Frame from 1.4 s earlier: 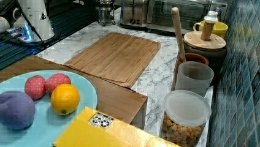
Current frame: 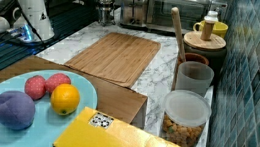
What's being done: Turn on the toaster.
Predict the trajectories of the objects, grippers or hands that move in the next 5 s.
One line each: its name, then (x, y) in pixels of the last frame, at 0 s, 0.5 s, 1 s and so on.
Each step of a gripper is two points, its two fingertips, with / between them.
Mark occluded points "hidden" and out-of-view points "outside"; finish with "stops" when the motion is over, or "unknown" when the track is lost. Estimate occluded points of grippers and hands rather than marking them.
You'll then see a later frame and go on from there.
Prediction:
black toaster lever: (132, 5) (132, 5) (132, 5) (132, 5) (132, 6) (132, 7) (132, 9) (132, 12) (132, 15) stops
robot gripper: outside outside outside (131, 3)/(134, 3) (131, 4)/(134, 4) (131, 6)/(134, 6) (131, 8)/(134, 8) (131, 11)/(134, 11) (131, 12)/(134, 12) (131, 9)/(134, 9) (131, 7)/(134, 7)

